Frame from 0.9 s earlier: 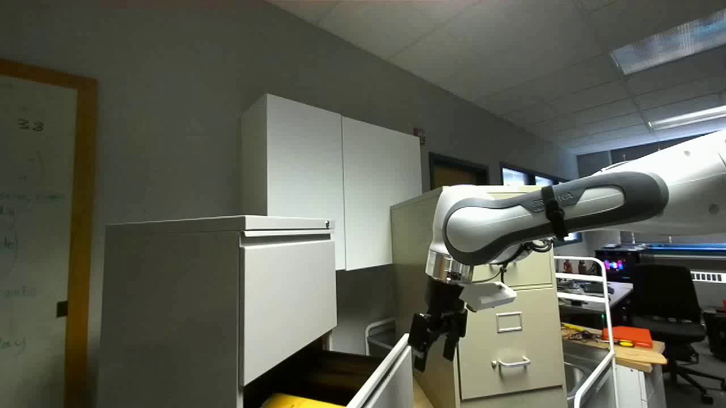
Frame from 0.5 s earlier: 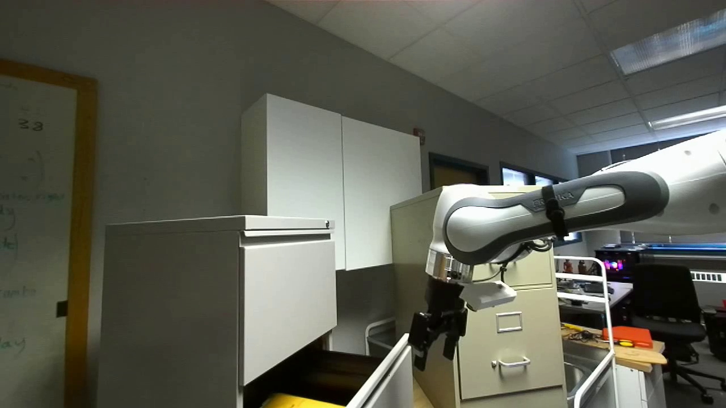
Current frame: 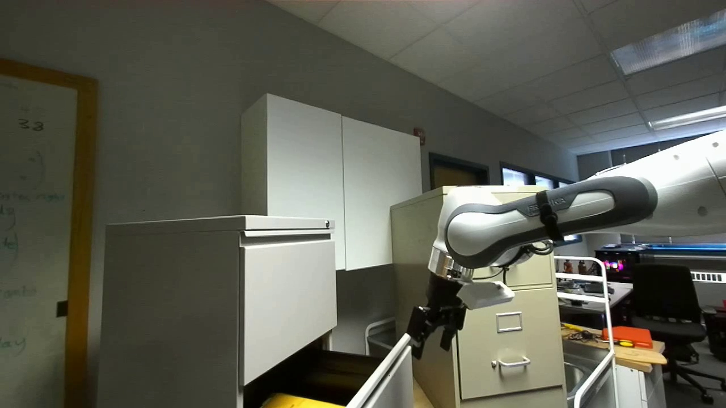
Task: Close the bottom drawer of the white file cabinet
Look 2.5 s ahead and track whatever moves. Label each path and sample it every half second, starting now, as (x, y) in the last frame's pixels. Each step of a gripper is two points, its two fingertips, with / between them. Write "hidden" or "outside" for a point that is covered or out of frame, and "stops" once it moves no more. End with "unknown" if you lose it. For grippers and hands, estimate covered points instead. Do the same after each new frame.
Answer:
white file cabinet drawer: (346, 382) (346, 382) (344, 382) (336, 382) (323, 383) (310, 384)
gripper: (445, 348)/(418, 357) (429, 353)/(414, 354) (411, 366)/(410, 366) (394, 364)/(394, 364) (368, 360)/(368, 360) (342, 352)/(342, 351)

